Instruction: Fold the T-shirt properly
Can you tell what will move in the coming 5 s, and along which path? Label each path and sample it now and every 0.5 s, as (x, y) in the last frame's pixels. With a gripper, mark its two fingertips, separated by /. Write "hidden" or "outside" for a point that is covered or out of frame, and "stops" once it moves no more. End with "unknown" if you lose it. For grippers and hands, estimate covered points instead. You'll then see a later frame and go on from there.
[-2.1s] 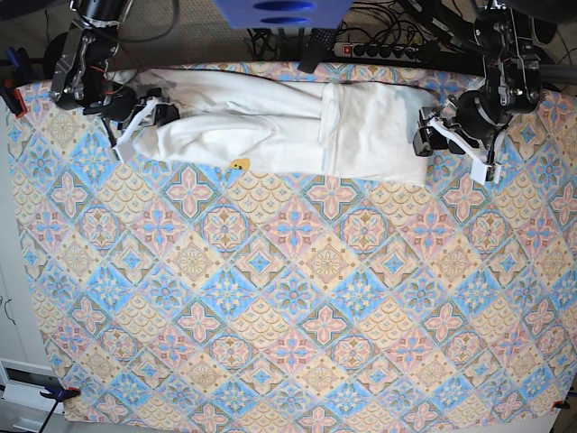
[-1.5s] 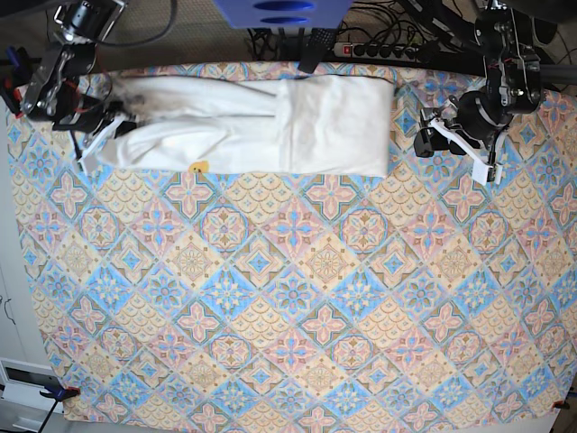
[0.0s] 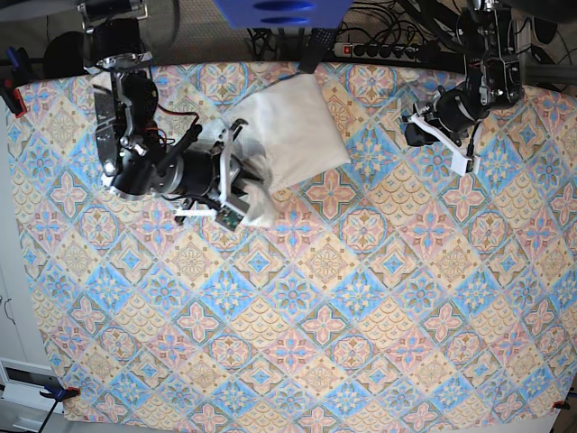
robot's right gripper: (247, 173)/(245, 176) (286, 131)/(281, 141) (288, 136)/(280, 157) (291, 157)/(282, 180) (262, 212)/(249, 233) (230, 209)/(215, 221) (276, 194)/(261, 220) (289, 185)/(276, 211) (287, 186)/(275, 208) (252, 181)/(250, 185) (242, 131)/(240, 135)

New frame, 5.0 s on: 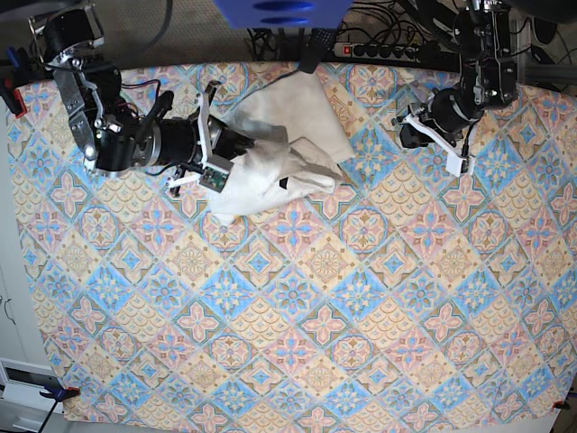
white T-shirt: (278, 148) (270, 144) (267, 144) (267, 144) (267, 144) (266, 144) (262, 143) (269, 137) (273, 135) stops
robot's left gripper: (410, 140)/(402, 140) (410, 141)/(402, 141) (368, 148)/(347, 144) (339, 142)/(312, 140) (314, 144)/(289, 146) (301, 150)/(298, 150) (302, 133)/(299, 133) (317, 120)/(314, 120) (345, 115)/(324, 107) (373, 144)/(348, 139) (366, 161)/(341, 155)
robot's right gripper: (242, 131)/(240, 135) (253, 86)/(250, 106) (190, 175)/(180, 193) (178, 186)/(168, 203) (179, 187)/(168, 204) (178, 187)/(168, 204) (166, 189)/(155, 206) (169, 180)/(157, 197) (176, 174)/(165, 192) (231, 139)/(224, 156) (189, 100)/(184, 112)

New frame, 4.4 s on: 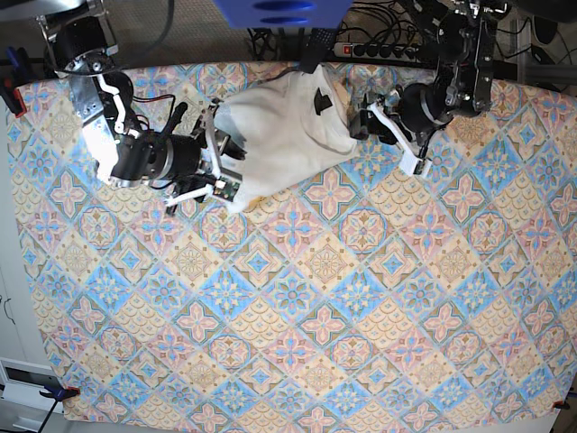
white T-shirt: (275, 135) (274, 136) (273, 138) (272, 138) (272, 138) (271, 131) (269, 130) (274, 143) (275, 143) (278, 143) (284, 155)
robot's left gripper: (376, 135)/(351, 129) (365, 159)/(340, 154) (404, 157)/(377, 149) (367, 129)/(351, 122) (310, 91)/(306, 88) (328, 99)/(324, 97) (333, 127)/(329, 124) (355, 152)/(351, 149) (313, 127)/(309, 124) (291, 118)/(287, 116) (319, 143)/(316, 140)
robot's right gripper: (229, 150)/(220, 169) (195, 107)/(190, 120) (164, 115)/(159, 128) (182, 186)/(174, 198) (239, 208)/(236, 212) (231, 182)/(230, 185) (178, 153)/(176, 157) (155, 178)/(153, 182) (197, 190)/(194, 193) (216, 168)/(215, 171) (196, 130)/(195, 134)

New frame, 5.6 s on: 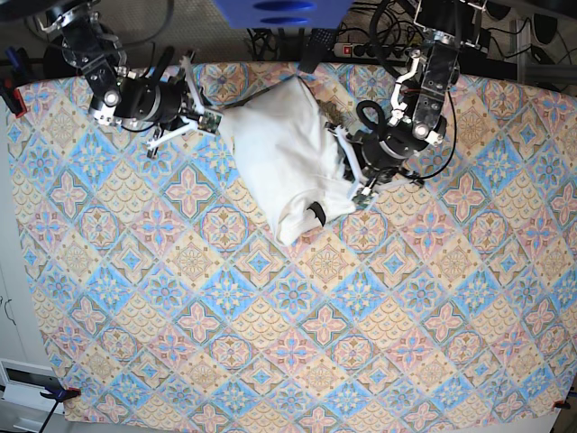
white T-shirt: (287, 160) (282, 162) (279, 163) (276, 161) (257, 165) (207, 177) (164, 188) (152, 189) (153, 189) (160, 185) (174, 178)
robot's left gripper: (352, 177)/(348, 175) (369, 186)/(365, 185) (321, 203)/(317, 201) (432, 193)/(427, 194) (458, 178)/(453, 178) (444, 178)/(440, 178) (443, 177)/(438, 178) (437, 177)/(433, 178) stops
robot's right gripper: (196, 109)/(195, 113) (264, 115)/(262, 119) (289, 136)/(287, 140) (324, 151)/(323, 155) (304, 142)/(302, 145) (240, 165)/(238, 167) (183, 186)/(181, 188) (178, 197)/(176, 200) (159, 162)/(157, 164) (192, 157)/(190, 160) (198, 171)/(196, 173)

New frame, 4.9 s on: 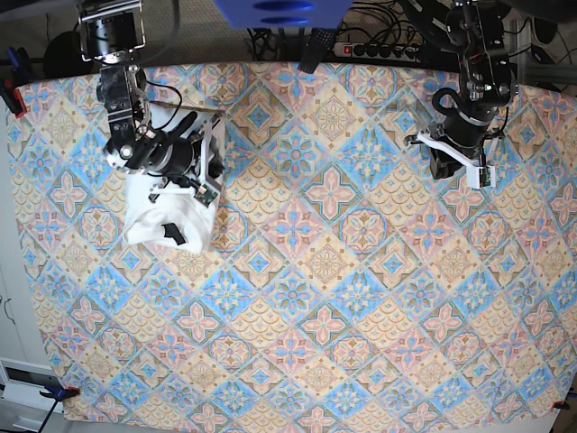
white T-shirt: (174, 178) (174, 178) (174, 178) (174, 178) (174, 178) (171, 186) (164, 190) stops
robot's left gripper: (436, 173)/(432, 173) (436, 174)/(432, 174) (436, 174)/(432, 174) (435, 170)/(431, 170) (429, 156)/(425, 156) (428, 158)/(424, 158) (428, 158)/(424, 158) (419, 156)/(414, 156) (418, 151)/(413, 151) stops
robot's right gripper: (207, 167)/(205, 170) (190, 187)/(187, 189) (231, 188)/(229, 190) (176, 168)/(173, 171) (161, 112)/(158, 114) (153, 125)/(150, 127) (124, 136)/(121, 138) (134, 130)/(131, 132) (157, 139)/(154, 141) (178, 135)/(176, 138) (189, 130)/(187, 132)

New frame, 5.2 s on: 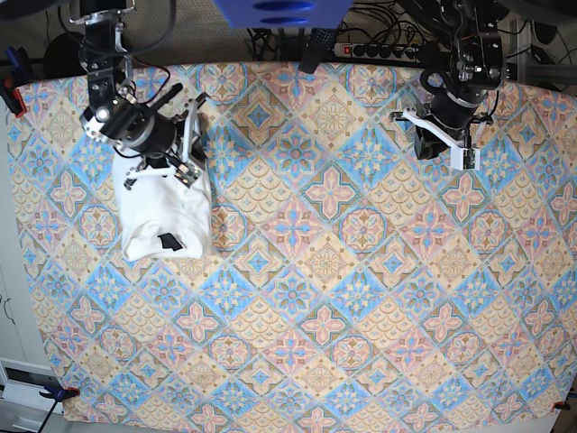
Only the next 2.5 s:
robot's left gripper: (422, 153)/(417, 153) (441, 97)/(438, 96) (447, 15)/(445, 15) outside outside (374, 14)/(373, 14)
robot's right gripper: (188, 151)/(185, 153) (118, 61)/(117, 62) outside outside outside outside

